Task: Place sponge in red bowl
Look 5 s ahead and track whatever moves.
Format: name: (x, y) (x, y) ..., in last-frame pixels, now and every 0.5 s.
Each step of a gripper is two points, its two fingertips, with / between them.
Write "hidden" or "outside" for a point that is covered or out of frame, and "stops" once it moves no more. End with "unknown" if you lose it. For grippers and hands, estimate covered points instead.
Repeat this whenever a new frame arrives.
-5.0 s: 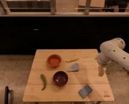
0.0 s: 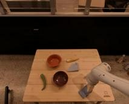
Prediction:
blue-gray rectangular sponge: (85, 91) (85, 91) (85, 91) (85, 91) (85, 91) (85, 90) (85, 89) (85, 88) (85, 87) (85, 86) (84, 85)
robot's right gripper: (87, 89)/(84, 78) (87, 88)/(84, 79) (86, 87)/(84, 81) (88, 93)/(83, 79) (90, 95)/(82, 81) (90, 96)/(80, 82) (90, 96)/(80, 84) (86, 92)/(83, 88) (85, 90)/(84, 90) (86, 88)/(85, 87) (86, 83)/(85, 83)

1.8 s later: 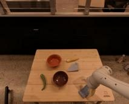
blue-gray rectangular sponge: (85, 91) (85, 90) (85, 89) (85, 88) (85, 87) (85, 87) (85, 86) (83, 83) (80, 81) (78, 78) (75, 75)
robot's right gripper: (89, 94)/(82, 79) (90, 96)/(81, 82) (90, 96)/(79, 84) (88, 94)/(82, 86) (85, 91)/(84, 90) (86, 89)/(85, 88) (86, 85)/(85, 85) (85, 80)/(84, 79) (81, 75)/(81, 74) (79, 72)/(79, 71) (76, 67)/(75, 66)

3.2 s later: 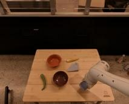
blue-gray rectangular sponge: (84, 85) (82, 82) (79, 80) (77, 77) (74, 74) (72, 71) (69, 68) (66, 65) (64, 63) (61, 60) (59, 57)
robot's right gripper: (86, 83)/(85, 83) (84, 79)/(84, 78) (80, 74)/(80, 73) (78, 70)/(77, 69) (75, 66)/(74, 65) (71, 62)/(71, 62) (71, 61)/(70, 60) (67, 59)/(66, 58) (64, 57)/(63, 57) (62, 56)/(62, 56) (61, 56)/(60, 55)

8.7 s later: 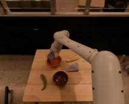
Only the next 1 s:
blue-gray rectangular sponge: (52, 56) (52, 57) (51, 59)
robot's right gripper: (52, 55)/(52, 55) (51, 57)/(51, 56) (52, 59)/(51, 58)

